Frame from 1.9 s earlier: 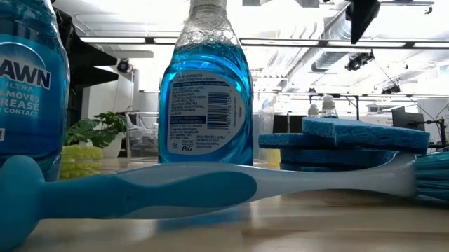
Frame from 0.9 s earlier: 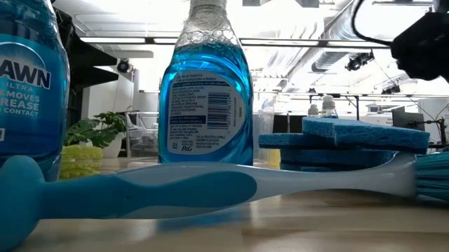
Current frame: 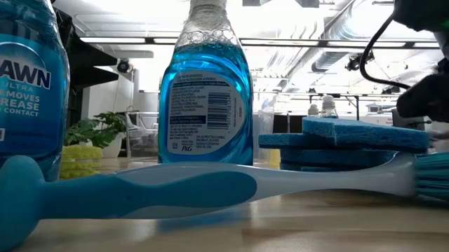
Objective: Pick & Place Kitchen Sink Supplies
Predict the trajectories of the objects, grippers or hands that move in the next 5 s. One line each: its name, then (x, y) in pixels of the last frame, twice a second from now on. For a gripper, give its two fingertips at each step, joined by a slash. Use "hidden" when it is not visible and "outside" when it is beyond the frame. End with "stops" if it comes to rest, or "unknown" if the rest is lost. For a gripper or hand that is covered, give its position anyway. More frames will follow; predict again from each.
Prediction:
yellow-green dish brush: hidden hidden hidden (445, 133) (411, 97) (352, 35) (290, 30) (254, 35) hidden hidden (244, 156)
robot's right gripper: outside outside outside outside (415, 105)/(421, 109) (322, 40)/(324, 45) (269, 20)/(271, 24) (238, 49)/(240, 51) (237, 78)/(239, 80) (242, 97)/(246, 99) (243, 100)/(243, 100)

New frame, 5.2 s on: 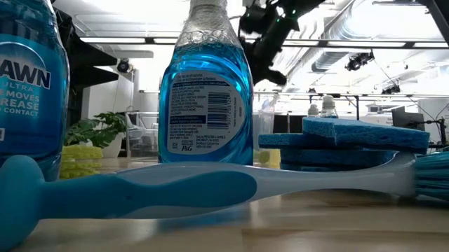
blue sponge: hidden hidden hidden hidden hidden hidden hidden hidden hidden (351, 107) (320, 65)
robot's left gripper: (118, 77)/(118, 63) (118, 77)/(118, 63) (118, 77)/(118, 63) (118, 77)/(118, 63) (118, 77)/(118, 63) (118, 77)/(118, 63) (118, 77)/(118, 63) (118, 77)/(118, 63) (118, 77)/(118, 63) (119, 72)/(118, 54) (121, 54)/(117, 26)
robot's right gripper: (239, 89)/(242, 91) (259, 61)/(269, 68) (310, 53)/(321, 66) (376, 93)/(390, 107) (385, 132)/(408, 148) (371, 148)/(397, 163) (366, 156)/(388, 169) (371, 159)/(380, 164) (379, 159)/(381, 160) (348, 107)/(348, 108) (322, 70)/(323, 71)

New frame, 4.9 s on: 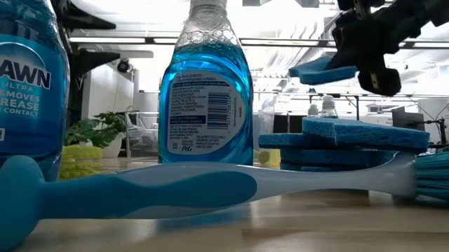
blue sponge: (323, 71) (311, 44) (286, 30) (261, 17) (246, 10) (246, 9) (250, 12) (250, 13) (244, 17) (219, 27) hidden
robot's left gripper: (121, 57)/(117, 30) (121, 51)/(117, 22) (139, 10)/outside (192, 1)/outside (223, 11)/outside (240, 8)/outside (241, 4)/outside outside outside (208, 32)/(208, 31) (173, 73)/(174, 72)
robot's right gripper: (325, 74)/(325, 75) (314, 47)/(314, 48) (285, 9)/(286, 10) (252, 3)/(252, 5) (249, 13)/(249, 14) (249, 11)/(250, 12) (252, 16)/(252, 17) (252, 15)/(252, 16) (252, 4)/(255, 21) outside/(271, 20) (268, 3)/(272, 23)

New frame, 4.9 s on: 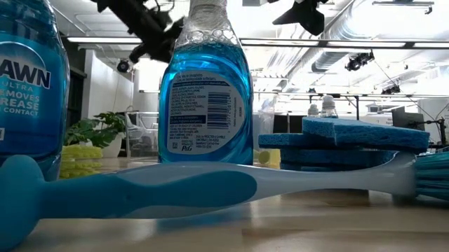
blue sponge: hidden (166, 118) (154, 127) (150, 130) (148, 131) (146, 140) (149, 144) stops
robot's left gripper: (180, 65)/(180, 65) (163, 101)/(164, 101) (150, 118)/(151, 118) (149, 119)/(150, 119) (148, 121)/(149, 120) (145, 125)/(152, 122) (148, 123)/(155, 120) (156, 90)/(162, 86) (175, 68)/(180, 62) (179, 63)/(184, 57) (179, 64)/(184, 57)
robot's right gripper: (268, 3)/(272, 23) (268, 4)/(273, 24) (268, 4)/(273, 24) (268, 6)/(273, 25) (268, 6)/(273, 25) (268, 6)/(273, 25) (271, 9)/(276, 29) (290, 31)/(296, 51) (343, 39)/(337, 66) (353, 76)/(341, 100) (354, 105)/(337, 120)

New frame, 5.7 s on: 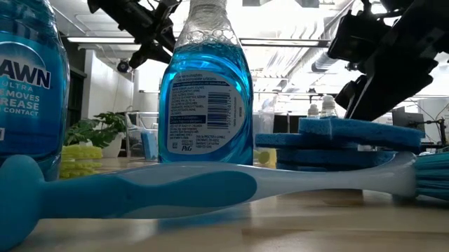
blue sponge: (360, 134) (340, 95) (320, 57) (296, 25) (272, 19) (252, 32) (238, 36) (234, 31) (232, 26) stops
robot's left gripper: (178, 65)/(183, 58) (178, 65)/(183, 58) (178, 64)/(183, 58) (189, 47)/(192, 38) (204, 34)/(206, 24) (211, 29)/(214, 20) (214, 26)/(217, 17) (212, 36)/(218, 21) (212, 42)/(218, 30) (216, 36)/(216, 35) (215, 37)/(215, 37)
robot's right gripper: (350, 127)/(343, 133) (358, 129)/(358, 129) (338, 83)/(338, 83) (309, 44)/(309, 44) (287, 28)/(287, 28) (271, 32)/(271, 32) (256, 37)/(256, 37) (251, 27)/(251, 27) (250, 26)/(250, 26) (250, 27)/(250, 27) (249, 22)/(253, 25)

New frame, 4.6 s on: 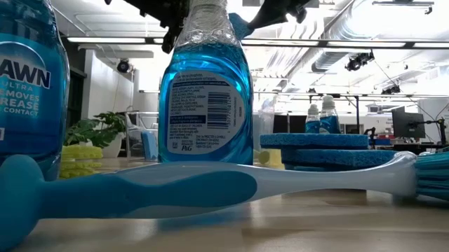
blue sponge: (232, 27) hidden hidden hidden (164, 130) (159, 131) (154, 131) (154, 132) (151, 137) (148, 141) (147, 143)
robot's left gripper: (215, 36)/(216, 35) (213, 41)/(213, 40) (174, 75)/(174, 75) (162, 100)/(163, 100) (160, 117)/(161, 117) (157, 117)/(157, 117) (154, 117)/(155, 117) (153, 118)/(158, 118) (153, 119)/(169, 115) (157, 114)/(174, 109) (158, 88)/(173, 81)
robot's right gripper: (249, 26)/(249, 26) (254, 23)/(260, 28) (279, 33)/(288, 42) (282, 36)/(292, 47) (291, 36)/(300, 49) (300, 22)/(307, 38) (300, 17)/(306, 34) (303, 16)/(308, 34) (305, 17)/(309, 35) (308, 17)/(311, 35) (310, 19)/(313, 37)

